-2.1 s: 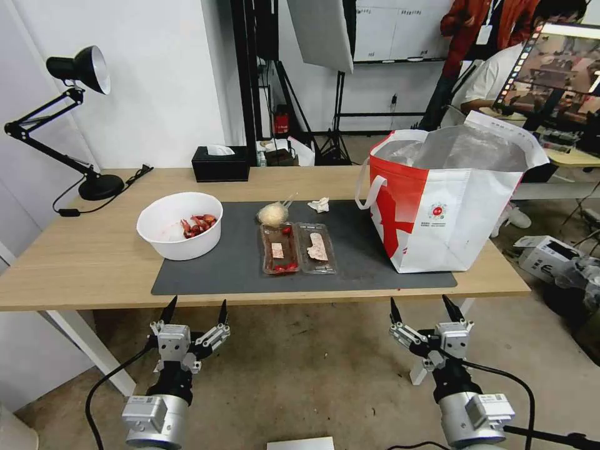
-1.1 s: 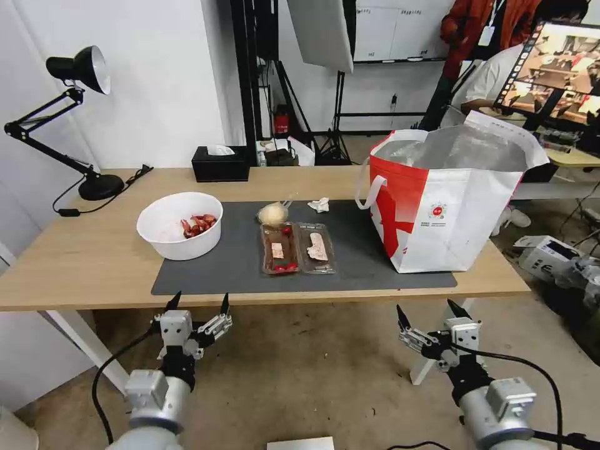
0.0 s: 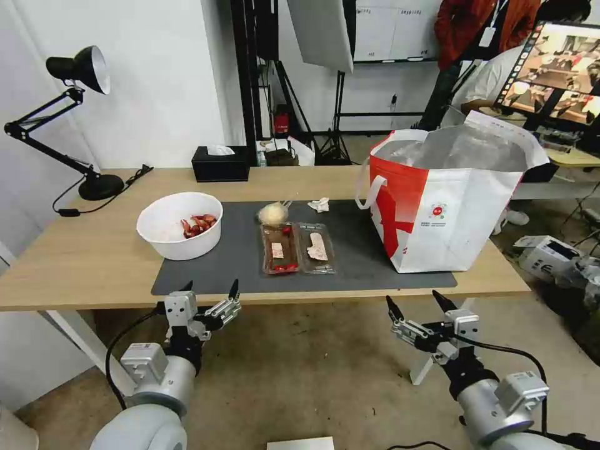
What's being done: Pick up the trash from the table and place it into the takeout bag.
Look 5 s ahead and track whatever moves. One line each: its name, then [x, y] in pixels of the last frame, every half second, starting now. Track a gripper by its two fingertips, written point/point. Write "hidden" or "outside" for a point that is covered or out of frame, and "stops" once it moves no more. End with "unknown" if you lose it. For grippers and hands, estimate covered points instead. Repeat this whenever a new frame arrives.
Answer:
robot's left gripper: [190, 284]/[237, 281] [190, 283]/[237, 279] [188, 283]/[235, 280] [183, 287]/[230, 284] [180, 287]/[227, 284] stops
robot's right gripper: [435, 293]/[388, 298] [430, 294]/[385, 296] [423, 293]/[380, 293] [381, 274]/[357, 253] [336, 282]/[324, 250] [321, 281]/[310, 248] [321, 281]/[309, 247] [318, 277]/[306, 243] [317, 278]/[306, 245] [316, 276]/[304, 243] [320, 267]/[309, 234]

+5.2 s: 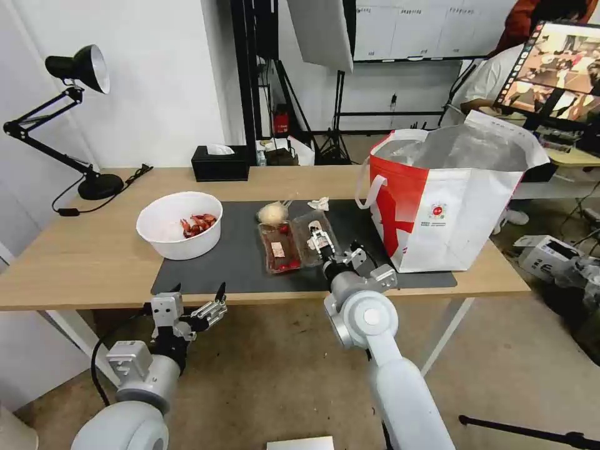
clear plastic clamshell food box: [299, 244] [291, 241] [281, 242] stops
robot's left gripper: [178, 287]/[224, 284] [175, 286]/[222, 284] [172, 285]/[219, 282] [171, 283]/[218, 281] [174, 275]/[220, 272] [179, 271]/[223, 268] [187, 272]/[228, 269] [213, 262]/[246, 254] [233, 253]/[256, 237] [243, 251]/[265, 233] [254, 255]/[276, 237]
robot's right gripper: [324, 258]/[312, 227] [321, 240]/[301, 214] [281, 255]/[259, 229] [284, 255]/[264, 227] [305, 179]/[276, 184] [274, 201]/[266, 208] [267, 221]/[267, 221] [266, 224]/[266, 224] [269, 223]/[268, 224] [268, 227]/[268, 227] [271, 228]/[270, 228]

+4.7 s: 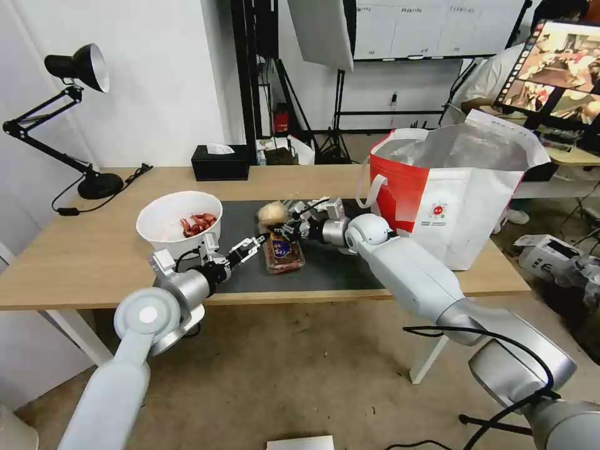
clear plastic clamshell food box: [281, 246] [281, 246] [281, 246] [280, 247] [280, 247] [281, 246] [281, 242] [281, 240] [280, 233] [286, 213] [307, 153]
robot's left gripper: [247, 252]/[269, 233] [257, 258]/[280, 239] [257, 260]/[281, 243] [257, 264]/[282, 247] [262, 263]/[286, 245] [268, 262]/[286, 248] [275, 254]/[280, 251] [276, 251]/[276, 251] [275, 245]/[275, 245] [275, 227]/[275, 227] [295, 165]/[295, 165]
robot's right gripper: [269, 227]/[269, 227] [270, 228]/[270, 228] [270, 229]/[270, 229] [267, 229]/[267, 229] [267, 230]/[267, 230] [268, 230]/[268, 230] [268, 228]/[268, 228] [269, 213]/[269, 213] [300, 187]/[300, 187] [358, 239]/[345, 244] [404, 288]/[369, 303]

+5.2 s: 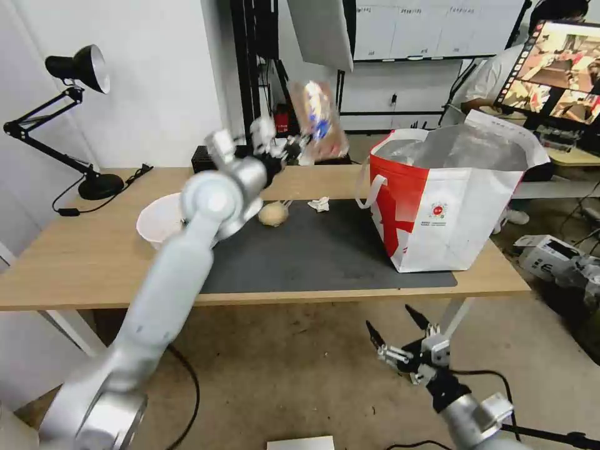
clear plastic clamshell food box: [319, 121] [383, 118] [435, 116] hidden hidden hidden hidden hidden hidden hidden hidden
robot's left gripper: [313, 132]/[313, 132] [397, 120]/[397, 120] [415, 139]/[415, 139] [413, 133]/[424, 137] [401, 122]/[437, 133] [338, 169]/[377, 183] [259, 236]/[297, 250] [206, 284]/[247, 294] [181, 307]/[224, 313] stops
robot's right gripper: [408, 307]/[368, 323] [405, 326]/[366, 340] [406, 327]/[367, 341] [406, 331]/[366, 344] [407, 330]/[367, 343] [413, 325]/[371, 337] [415, 316]/[372, 328] [419, 311]/[376, 323] [420, 308]/[379, 319] [413, 313]/[373, 325] [414, 312]/[373, 324]

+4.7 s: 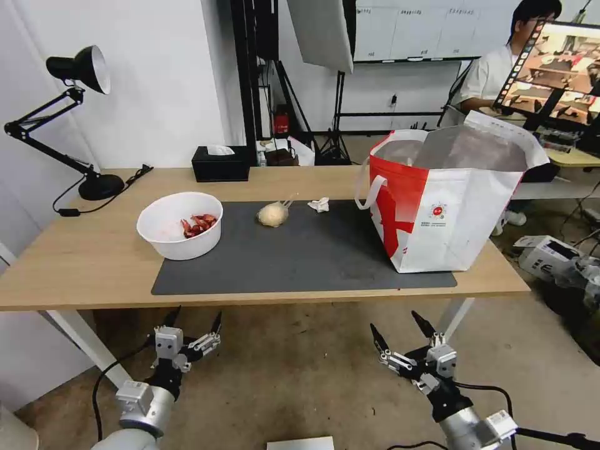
robot's left gripper: [178, 309]/[220, 314] [179, 302]/[223, 308] [183, 292]/[227, 298] stops
robot's right gripper: [413, 313]/[373, 325] [409, 304]/[368, 318] [377, 265]/[343, 282] [367, 244]/[334, 257] [349, 210]/[315, 216] [343, 201]/[309, 203] [339, 200]/[305, 201] [339, 195]/[307, 197] [339, 196]/[308, 197] stops

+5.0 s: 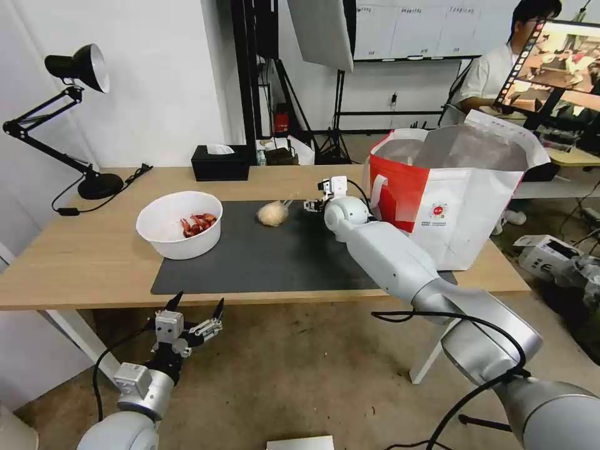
crumpled white tissue: [320, 204] [320, 204] [320, 204] [320, 204] [321, 203] [325, 198] [327, 197] [328, 202] [348, 175] [428, 121] [435, 128]
robot's right gripper: [339, 199]/[309, 201] [338, 199]/[308, 201] [337, 202]/[308, 206] [334, 203]/[311, 205] [325, 205]/[317, 206] [323, 201]/[323, 201] [331, 178]/[331, 178] [329, 201]/[329, 201] [345, 187]/[345, 187] [439, 110]/[438, 110] [442, 127]/[435, 127]

